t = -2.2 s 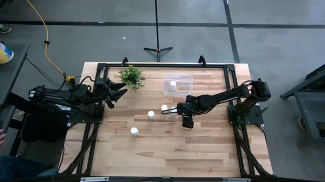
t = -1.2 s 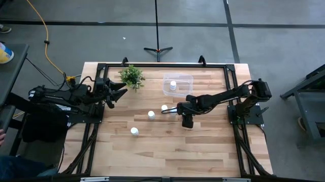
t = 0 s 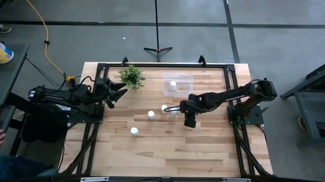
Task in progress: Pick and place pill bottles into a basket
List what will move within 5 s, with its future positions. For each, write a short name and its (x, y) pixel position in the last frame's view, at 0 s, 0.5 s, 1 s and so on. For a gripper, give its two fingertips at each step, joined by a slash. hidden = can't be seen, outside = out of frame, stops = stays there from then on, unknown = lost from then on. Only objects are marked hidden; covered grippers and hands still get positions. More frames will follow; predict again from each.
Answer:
white pill bottle: hidden (186, 113) (185, 111) (176, 108) (173, 109) (175, 112) (174, 109) (177, 108) (184, 109) (186, 105) (184, 97)
robot's right gripper: (185, 116)/(186, 111) (185, 116)/(186, 111) (184, 114)/(185, 109) (177, 108)/(177, 104) (175, 105)/(173, 102) (182, 109)/(178, 106) (179, 106)/(175, 104) (176, 106)/(175, 103) (183, 110)/(183, 107) (188, 104)/(190, 100) (188, 91)/(190, 88)

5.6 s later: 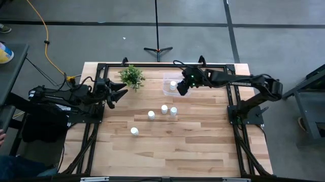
robot's right gripper: (178, 84)/(181, 81) (180, 85)/(182, 82) (180, 87)/(183, 84) (179, 85)/(182, 82) (180, 87)/(182, 84) (180, 87)/(182, 84) (179, 87)/(183, 83) (179, 80)/(183, 76) (179, 77)/(182, 72) (177, 83)/(178, 79) (185, 95)/(183, 91)

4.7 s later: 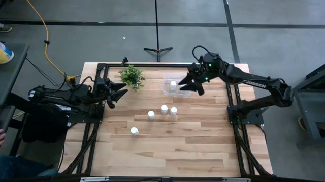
robot's right gripper: (180, 89)/(179, 84) (189, 102)/(188, 97) (191, 110)/(190, 103) (186, 114)/(186, 108) (179, 116)/(180, 106) (173, 116)/(174, 106) (172, 115)/(173, 106) (172, 115)/(174, 106) (172, 115)/(173, 108) stops

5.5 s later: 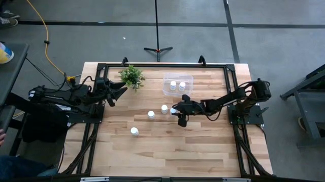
white pill bottle: (173, 112) (174, 106) (175, 101) (176, 96) (178, 92) (191, 88) (197, 87) (184, 84) (181, 84) (184, 84) (186, 85)
robot's right gripper: (172, 113)/(173, 109) (171, 112)/(172, 108) (174, 106)/(175, 101) (176, 96)/(177, 92) (180, 91)/(179, 87) (195, 88)/(192, 83) (204, 87)/(199, 82) (189, 84)/(187, 80) (182, 84)/(182, 80) (184, 84)/(185, 80) (186, 85)/(188, 82)

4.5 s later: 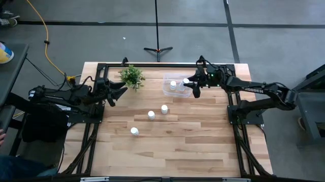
white pill bottle: (184, 84) (186, 85) (186, 87) (181, 89) (178, 90) stops
robot's right gripper: (184, 84)/(185, 80) (186, 85)/(188, 82) (186, 88)/(187, 85) (179, 89)/(181, 86) (176, 91)/(178, 87) (176, 92)/(177, 88) (175, 93)/(178, 88) (174, 92)/(177, 86) (176, 89)/(177, 82) (189, 90)/(190, 84) (193, 103)/(193, 97)

